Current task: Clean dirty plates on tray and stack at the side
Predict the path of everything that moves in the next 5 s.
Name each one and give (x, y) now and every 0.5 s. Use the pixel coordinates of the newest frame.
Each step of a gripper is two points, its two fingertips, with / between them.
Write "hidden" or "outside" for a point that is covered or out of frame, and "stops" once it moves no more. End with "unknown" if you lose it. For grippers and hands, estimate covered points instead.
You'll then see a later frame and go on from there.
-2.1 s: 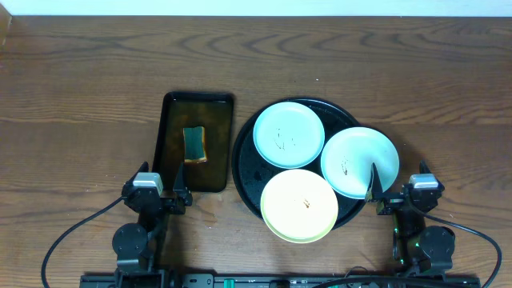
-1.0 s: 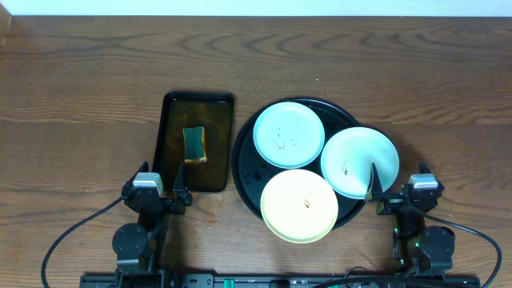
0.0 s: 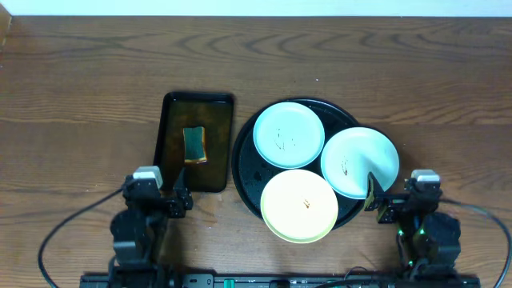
green and orange sponge: (194, 145) (194, 145) (194, 145) (194, 145) (194, 145) (194, 145) (190, 142) (194, 134) (194, 113) (218, 102) (285, 116)
light blue plate: (360, 162) (360, 162) (360, 162) (360, 162) (360, 162) (360, 162) (360, 162) (352, 159) stops
light blue plate: (289, 135) (289, 135) (289, 135) (289, 135) (289, 135) (289, 135) (289, 135) (282, 140) (278, 142) stops
robot's left gripper: (156, 162)/(189, 164) (156, 149)/(189, 146) (168, 136)/(198, 133) (184, 127)/(206, 126) (195, 134)/(210, 134) (200, 136)/(202, 136) (195, 128)/(196, 128) (197, 128)/(198, 128) (196, 84)/(198, 84) (208, 105)/(210, 105) (299, 109)/(301, 109)
robot's right gripper: (371, 174)/(412, 175) (355, 166)/(393, 168) (374, 153)/(413, 162) (380, 155)/(418, 166) (380, 155)/(418, 167) (381, 159)/(413, 167) (380, 157)/(399, 161) (385, 163)/(386, 164) stops

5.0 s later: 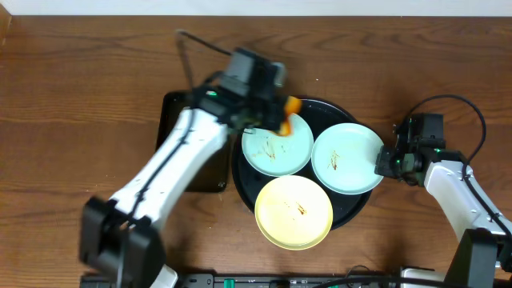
green and orange sponge: (285, 116) (307, 135) (329, 155) (331, 140) (266, 126) (208, 110) (189, 113) (190, 113) (190, 114) (190, 114) (215, 117)
light blue plate: (349, 158) (348, 159) (348, 159) (348, 159) (359, 156) (378, 135) (361, 122) (394, 122) (430, 138) (427, 148) (426, 149)
robot's left gripper: (299, 109)/(301, 109) (361, 153)/(362, 154) (350, 155)/(351, 156) (347, 133)/(348, 133) (277, 115)/(279, 115) (213, 92)/(215, 92) (193, 95)/(195, 94) (195, 96)/(196, 95) (195, 96)/(196, 96) (195, 96)/(196, 96) (222, 102)/(224, 102)
robot's right gripper: (384, 164)/(384, 164) (384, 164)/(384, 164) (384, 165)/(384, 165) (383, 165)/(383, 165) (396, 161)/(396, 161) (420, 136)/(420, 136) (392, 121)/(392, 121) (423, 120)/(423, 120) (479, 151)/(479, 151) (453, 144)/(465, 152) (347, 131)/(362, 133)

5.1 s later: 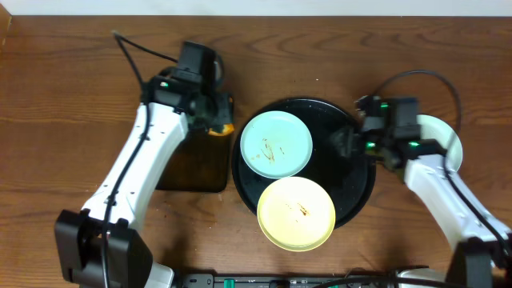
green and orange sponge: (221, 118) (263, 138) (288, 148) (283, 148) (272, 146) (259, 141) (239, 125) (204, 116) (191, 114) stops
light blue plate: (276, 145) (280, 144) (282, 148) (282, 149) (282, 149) (283, 148) (288, 145) (314, 130) (327, 117) (359, 116) (402, 127)
yellow plate: (296, 214) (296, 214) (304, 217) stops
robot's left gripper: (231, 105)/(232, 105) (274, 129)/(277, 130) (303, 139)/(306, 140) (305, 140)/(308, 141) (297, 151)/(298, 151) (266, 134)/(268, 135) (250, 109)/(252, 110) (201, 98)/(203, 98) (194, 96)/(196, 95) stops
robot's right gripper: (331, 136)/(346, 137) (310, 150)/(317, 152) (315, 150)/(315, 150) (315, 150)/(315, 150) (315, 150)/(315, 150) (315, 150)/(315, 150) (320, 146)/(320, 146) (349, 120)/(349, 120) (358, 105)/(358, 105) (374, 100)/(374, 100) (452, 128)/(452, 128)

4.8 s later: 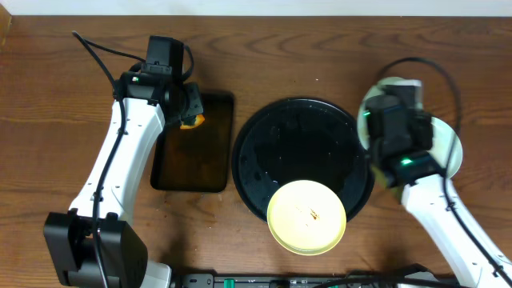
green and orange sponge: (191, 114) (191, 114) (191, 114) (191, 114) (191, 114) (204, 116) (251, 135) (306, 166) (321, 175) (286, 154) (241, 137)
light blue plate: (392, 118) (417, 139) (428, 147) stops
yellow plate: (306, 218) (306, 218) (306, 218) (305, 217) (303, 215) (305, 182) (306, 170) stops
robot's left gripper: (195, 96)/(197, 95) (194, 96)/(197, 95) (195, 96)/(197, 95) (194, 96)/(197, 95) (194, 96)/(197, 96) (202, 97)/(203, 97) (262, 117)/(264, 117) (321, 159)/(322, 160) (334, 170)/(335, 171) (296, 146)/(297, 147) (266, 122)/(268, 122)
robot's right gripper: (423, 113)/(423, 113) (471, 145)/(471, 145) (407, 145)/(418, 151) (344, 199)/(358, 202) (339, 213)/(340, 214) (341, 180)/(341, 180) (341, 177)/(341, 177) (340, 177)/(340, 177) stops

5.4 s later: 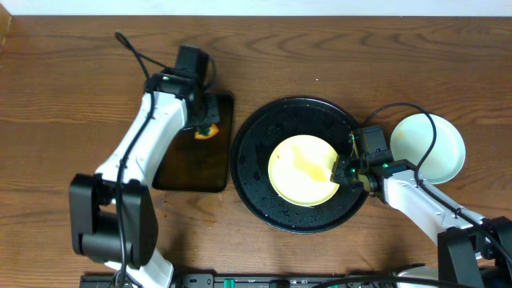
green and orange sponge: (206, 124) (195, 142) stops
yellow plate: (305, 170) (305, 169) (305, 162) (324, 148) (369, 122) (374, 115) (401, 122) (427, 138) (428, 147) stops
robot's left gripper: (212, 109)/(214, 108) (194, 133)/(202, 131) (184, 129)/(206, 124) (179, 117)/(202, 112) (179, 118)/(202, 113) (179, 117)/(202, 112) (179, 117)/(201, 112) (180, 116)/(201, 112) (194, 116)/(201, 115) (194, 133)/(200, 132) (189, 135)/(201, 133)
robot's right gripper: (338, 172)/(338, 172) (338, 172)/(338, 172) (337, 167)/(337, 167) (348, 145)/(348, 145) (413, 112)/(413, 112) (403, 110)/(403, 110) (437, 116)/(437, 116) (473, 150)/(474, 151) (423, 146)/(426, 148) (412, 151)/(412, 151) (410, 150)/(415, 152)

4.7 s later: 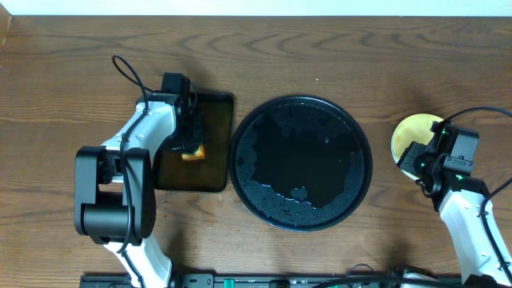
robot's left gripper: (193, 135)/(199, 134) (179, 122)/(204, 118) (163, 134)/(195, 129) (146, 162)/(182, 160) (143, 163)/(181, 162) (144, 164)/(181, 162) (144, 164)/(181, 162) (144, 164)/(181, 162) (144, 165)/(181, 164) (141, 169)/(175, 166) (143, 159)/(176, 157)
robot's right gripper: (412, 152)/(412, 152) (409, 141)/(421, 145) (372, 162)/(412, 165) (388, 167)/(435, 168) (388, 168)/(434, 169) (385, 168)/(434, 163) (376, 163)/(420, 161) stops

